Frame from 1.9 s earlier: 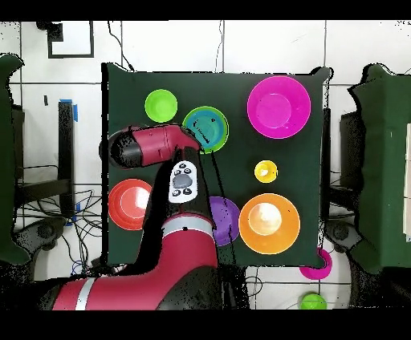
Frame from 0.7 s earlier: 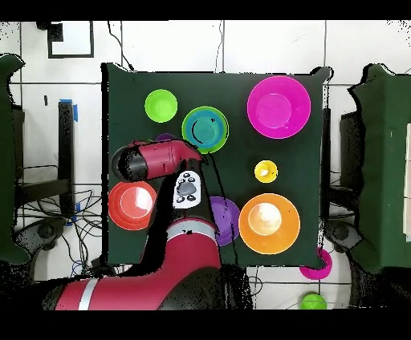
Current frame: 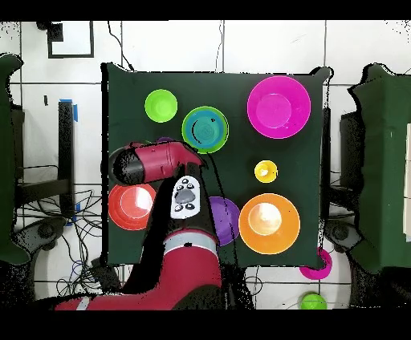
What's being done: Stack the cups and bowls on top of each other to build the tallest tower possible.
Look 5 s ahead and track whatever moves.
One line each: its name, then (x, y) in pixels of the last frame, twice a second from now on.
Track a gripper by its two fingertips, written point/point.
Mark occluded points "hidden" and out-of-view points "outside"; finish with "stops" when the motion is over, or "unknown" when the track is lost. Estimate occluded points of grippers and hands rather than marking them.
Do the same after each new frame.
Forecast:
small purple cup: (164, 150) hidden hidden hidden hidden hidden (202, 91) (208, 94) (213, 98) (212, 99) (211, 102)
gripper: (155, 145)/(155, 145) (146, 150)/(146, 150) (145, 153)/(145, 153) (168, 147)/(168, 147) (180, 116)/(180, 116) (178, 91)/(178, 91) (186, 83)/(186, 83) (196, 89)/(196, 89) (201, 93)/(201, 93) (201, 94)/(201, 94) (200, 97)/(200, 97)

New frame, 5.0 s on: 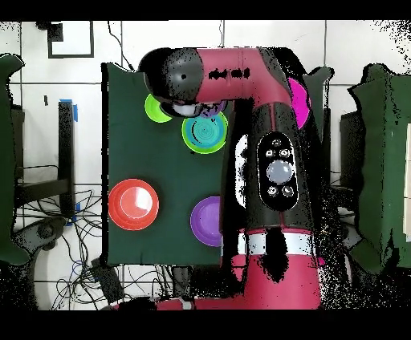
small purple cup: (211, 102) (211, 105) (211, 110) (209, 119) (208, 123) stops
gripper: (200, 97)/(200, 97) (201, 100)/(201, 100) (203, 103)/(203, 103) (200, 113)/(200, 113) (199, 118)/(199, 118) (198, 116)/(198, 116) stops

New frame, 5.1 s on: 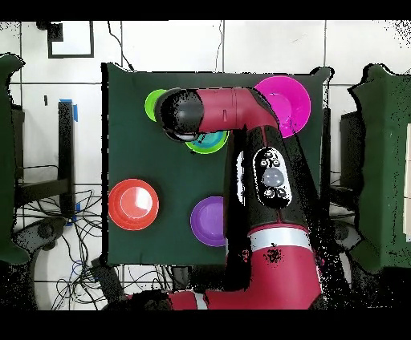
gripper: (196, 116)/(196, 116) (196, 116)/(196, 116) (195, 117)/(195, 117) (195, 119)/(195, 119) (194, 122)/(194, 122) (194, 122)/(194, 122) (194, 122)/(194, 122) (194, 122)/(194, 122) (198, 124)/(198, 124) (203, 125)/(203, 125) (202, 126)/(202, 126)

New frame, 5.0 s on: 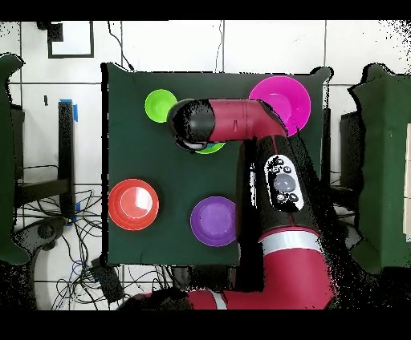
gripper: (202, 126)/(202, 126) (198, 128)/(198, 128) (196, 129)/(196, 129) (196, 129)/(196, 129) (196, 129)/(196, 129) (196, 127)/(196, 127) (197, 125)/(197, 125) (190, 125)/(203, 128) (190, 126)/(202, 130) (191, 121)/(204, 124) (193, 109)/(207, 113)

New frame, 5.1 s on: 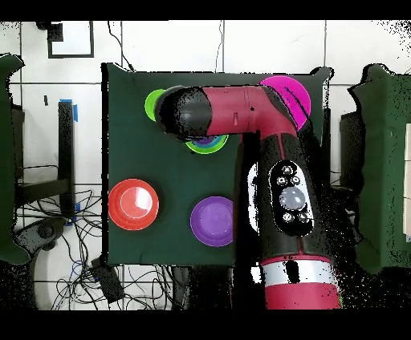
gripper: (193, 106)/(208, 110) (203, 102)/(218, 106) (216, 104)/(230, 109) (185, 109)/(200, 113) (144, 109)/(160, 111) (145, 108)/(160, 109) (156, 114)/(169, 116) (153, 116)/(166, 118) (151, 105)/(164, 107) (153, 98)/(166, 100) (145, 100)/(157, 102)

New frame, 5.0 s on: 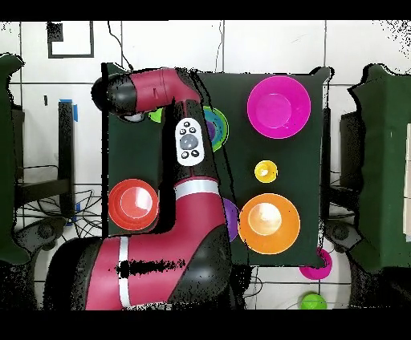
small green cup: (161, 106) (161, 106) (161, 106) hidden hidden hidden (155, 101) (138, 101) (134, 116) (155, 115) (188, 113)
gripper: (145, 100)/(157, 102) (135, 105)/(147, 107) (149, 106)/(161, 107) (152, 110)/(163, 111) (152, 105)/(152, 105) (149, 104)/(149, 104) (148, 101)/(148, 101) (118, 92)/(118, 92) (115, 115)/(115, 115) (142, 109)/(142, 109) (189, 108)/(189, 108)

